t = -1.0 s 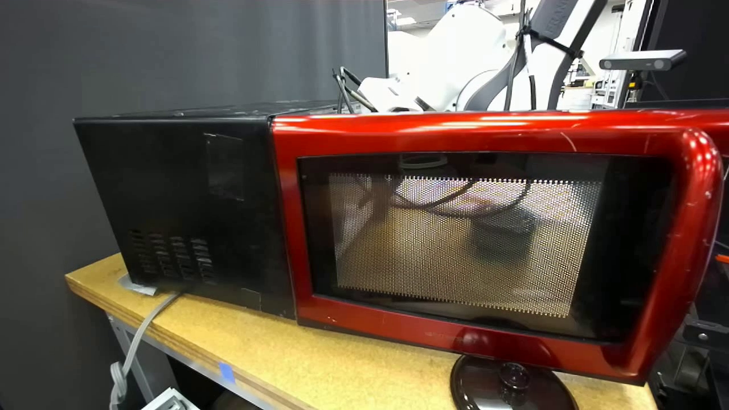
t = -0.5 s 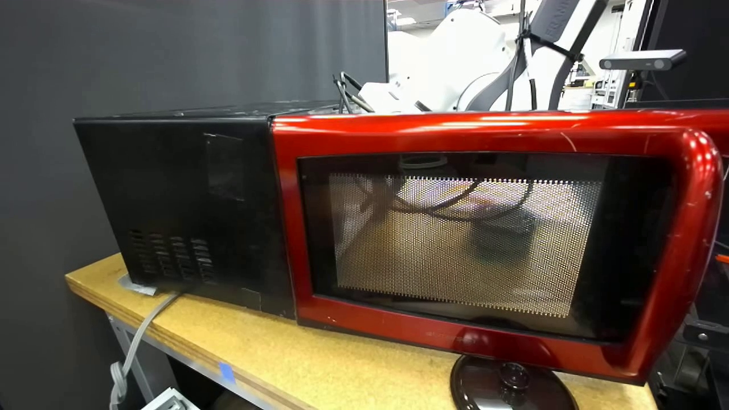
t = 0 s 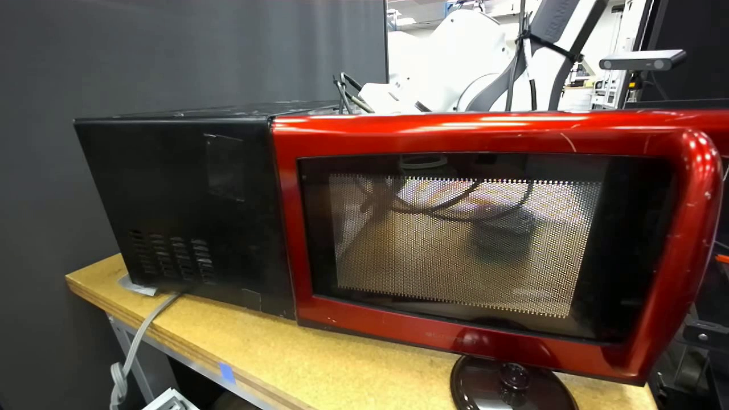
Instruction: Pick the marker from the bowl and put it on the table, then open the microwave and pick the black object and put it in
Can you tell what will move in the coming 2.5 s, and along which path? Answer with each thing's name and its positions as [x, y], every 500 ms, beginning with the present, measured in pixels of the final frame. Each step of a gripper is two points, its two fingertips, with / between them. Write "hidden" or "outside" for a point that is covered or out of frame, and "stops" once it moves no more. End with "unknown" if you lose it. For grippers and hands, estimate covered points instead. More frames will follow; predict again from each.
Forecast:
gripper: [321, 185]/[360, 209] [324, 183]/[362, 208] [399, 178]/[433, 196] [407, 173]/[447, 188] [411, 114]/[456, 126] [418, 86]/[467, 98]

